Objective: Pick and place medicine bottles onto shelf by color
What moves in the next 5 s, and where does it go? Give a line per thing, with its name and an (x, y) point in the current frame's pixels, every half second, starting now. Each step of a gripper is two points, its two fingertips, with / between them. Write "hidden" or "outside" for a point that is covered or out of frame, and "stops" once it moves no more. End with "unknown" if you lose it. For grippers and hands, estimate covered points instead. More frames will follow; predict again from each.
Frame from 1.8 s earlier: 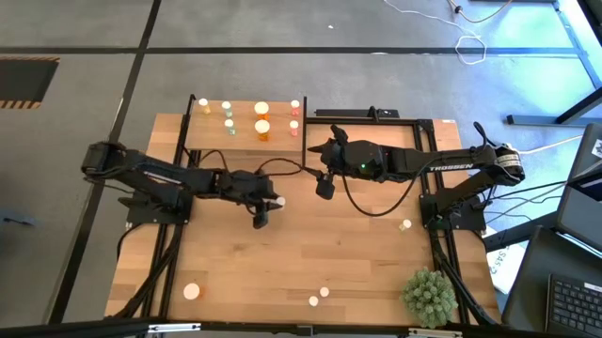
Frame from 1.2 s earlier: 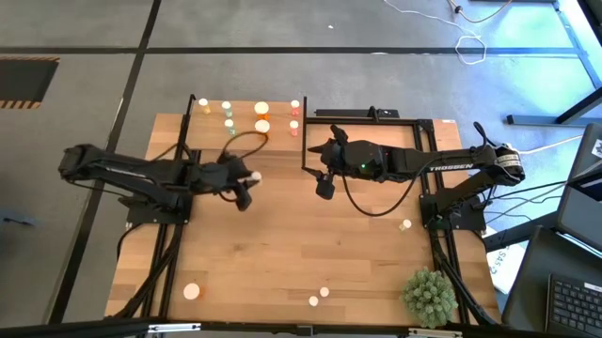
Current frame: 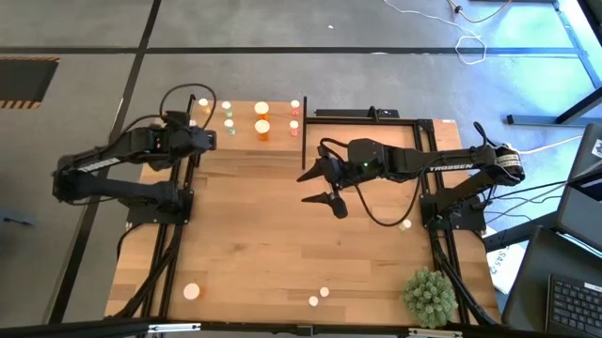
robot's left gripper: (192, 124)/(199, 125) (201, 123)/(208, 125) (200, 123)/(207, 124) (200, 118)/(206, 118) (203, 120)/(210, 120) (205, 121)/(211, 122) (205, 122)/(212, 122) (205, 121)/(211, 122) (205, 121)/(213, 122) (203, 120)/(213, 121) (200, 117)/(210, 118)

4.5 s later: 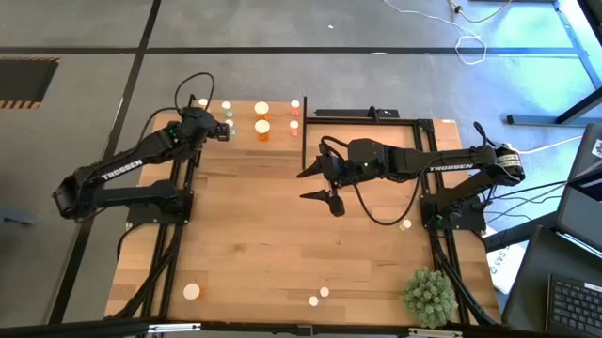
robot's left gripper: (203, 120)/(213, 121) (200, 117)/(210, 118) (196, 109)/(207, 111) (216, 125)/(222, 130) (230, 151)/(233, 160) (258, 152)/(262, 162) (266, 148)/(270, 157) (268, 139)/(272, 148) (265, 133)/(269, 142) (268, 138)/(271, 147) (262, 132)/(266, 141)

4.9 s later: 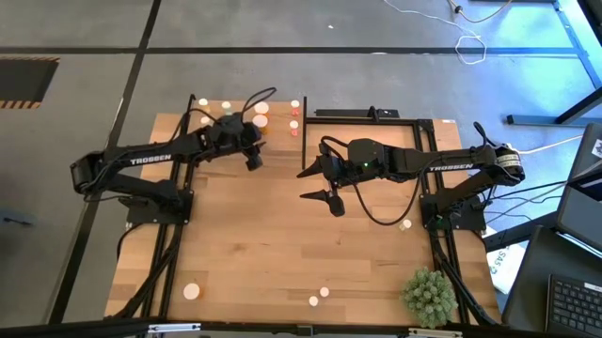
robot's left gripper: (263, 133)/(266, 142) (262, 128)/(266, 136) (262, 137)/(265, 146) (250, 177)/(252, 185) (225, 220)/(227, 228) (222, 223)/(224, 230) (222, 222)/(224, 229) (223, 220)/(225, 228) (224, 219)/(226, 226) (226, 219)/(227, 227) (238, 222)/(235, 232)
robot's right gripper: (300, 196)/(297, 177) (300, 196)/(297, 177) (300, 196)/(297, 177) (300, 196)/(297, 177) (300, 196)/(297, 177) (302, 195)/(300, 177) (348, 203)/(352, 192) (385, 216)/(397, 209) (368, 227)/(373, 214) (351, 264)/(345, 247) (334, 289)/(328, 273)

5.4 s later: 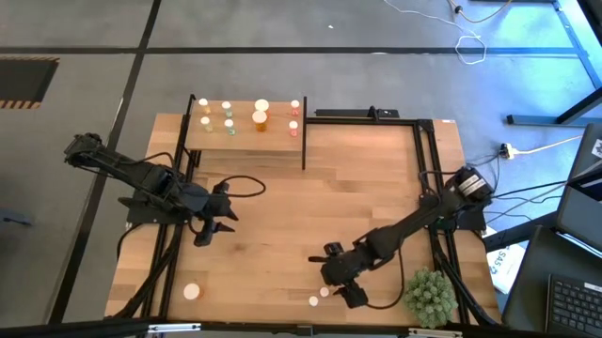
robot's left gripper: (238, 221)/(235, 231) (239, 219)/(237, 229) (239, 218)/(237, 228) (239, 218)/(237, 228) (239, 218)/(237, 228) (239, 218)/(237, 228) (239, 218)/(237, 228) (239, 218)/(237, 228) (243, 212)/(241, 222) (250, 191)/(250, 202) (251, 181)/(253, 192)
robot's right gripper: (334, 294)/(327, 278) (329, 299)/(322, 283) (323, 302)/(317, 285) (326, 304)/(321, 290) (324, 301)/(320, 290) (324, 300)/(321, 291) (322, 299)/(320, 291) (321, 293)/(320, 284) (318, 250)/(320, 242) (301, 190)/(305, 183) (289, 146)/(294, 141)

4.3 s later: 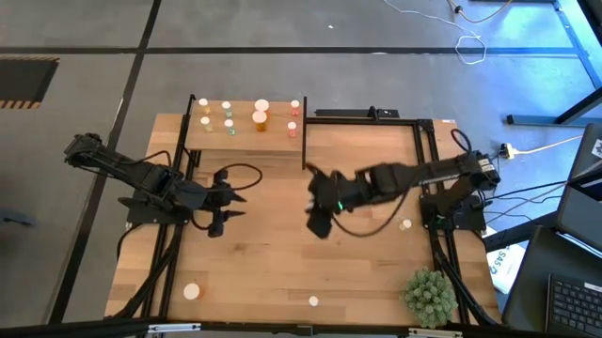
robot's left gripper: (247, 203)/(246, 214) (251, 184)/(252, 195) (251, 178)/(253, 189) stops
robot's right gripper: (306, 213)/(310, 206) (293, 155)/(298, 150) (284, 144)/(289, 139) (284, 144)/(289, 139) (287, 137)/(293, 132) (289, 131)/(294, 126) (287, 138)/(292, 133) (286, 140)/(292, 136) (286, 140)/(293, 135) stops

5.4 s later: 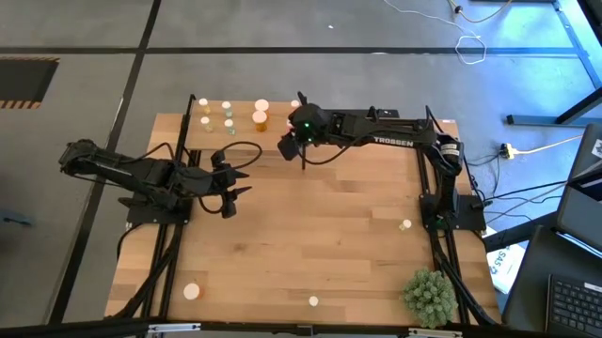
robot's left gripper: (250, 176)/(253, 187) (250, 176)/(252, 187) (251, 185)/(252, 196) (250, 195)/(249, 206) (248, 199)/(248, 210) (248, 203)/(246, 214) (241, 198)/(239, 210) (208, 220)/(205, 230) (185, 249)/(181, 259) (181, 267)/(177, 278) (183, 269)/(181, 280)
robot's right gripper: (282, 137)/(290, 130) (286, 122)/(295, 114) (303, 171)/(303, 156) (329, 218)/(327, 204) (337, 240)/(337, 226) (333, 266)/(330, 253) (328, 268)/(327, 254) (324, 273)/(322, 259) (316, 272)/(314, 258) (288, 269)/(286, 254) (274, 261)/(272, 246)

